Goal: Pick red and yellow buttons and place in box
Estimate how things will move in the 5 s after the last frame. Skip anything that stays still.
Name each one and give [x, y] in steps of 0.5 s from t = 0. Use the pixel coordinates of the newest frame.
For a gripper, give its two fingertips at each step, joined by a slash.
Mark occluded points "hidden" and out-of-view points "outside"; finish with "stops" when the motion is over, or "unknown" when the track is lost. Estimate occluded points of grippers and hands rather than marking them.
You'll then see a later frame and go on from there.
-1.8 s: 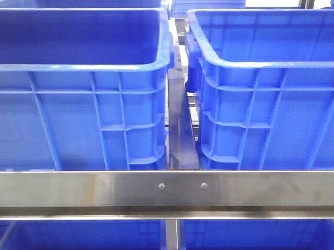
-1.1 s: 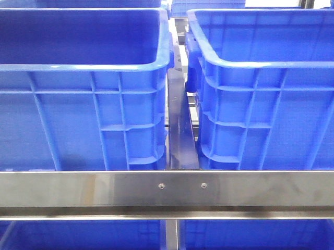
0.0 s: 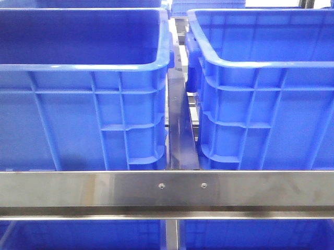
left gripper: outside outside outside [11, 40]/[48, 39] [40, 76]/[80, 75] [46, 94]/[84, 94] [50, 103]/[79, 102] [56, 106]/[73, 106] [70, 54]/[86, 51] [80, 11]/[98, 7] outside

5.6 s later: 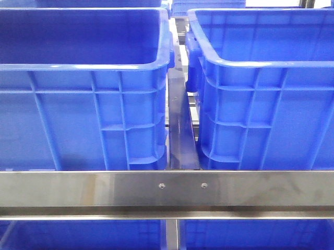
red push button: hidden hidden hidden hidden hidden hidden hidden [194, 1] hidden hidden [267, 1]

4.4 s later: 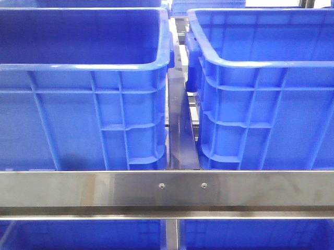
red push button: hidden hidden [291, 2] [285, 30] [271, 52] hidden hidden [271, 67] stops
right gripper: outside outside outside outside [261, 46]/[280, 46] [260, 56]/[280, 56] [260, 66]/[279, 66] [258, 48]/[288, 47] outside outside outside

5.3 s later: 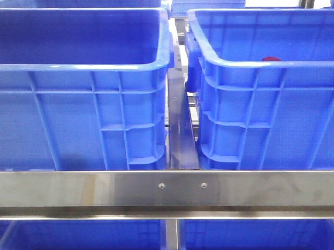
left gripper: outside outside outside [0, 63]/[25, 62] [0, 83]/[30, 83] [2, 103]/[34, 103] [3, 84]/[31, 83] [4, 47]/[26, 44] outside outside outside

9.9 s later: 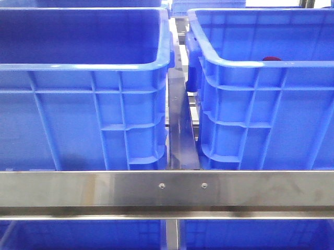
yellow push button: hidden [331, 33] [330, 61] hidden [321, 66] stops
right gripper: outside outside [320, 54]/[333, 54] [313, 63]/[331, 63] [306, 64]/[333, 64] [318, 12]/[333, 11] outside outside outside outside outside

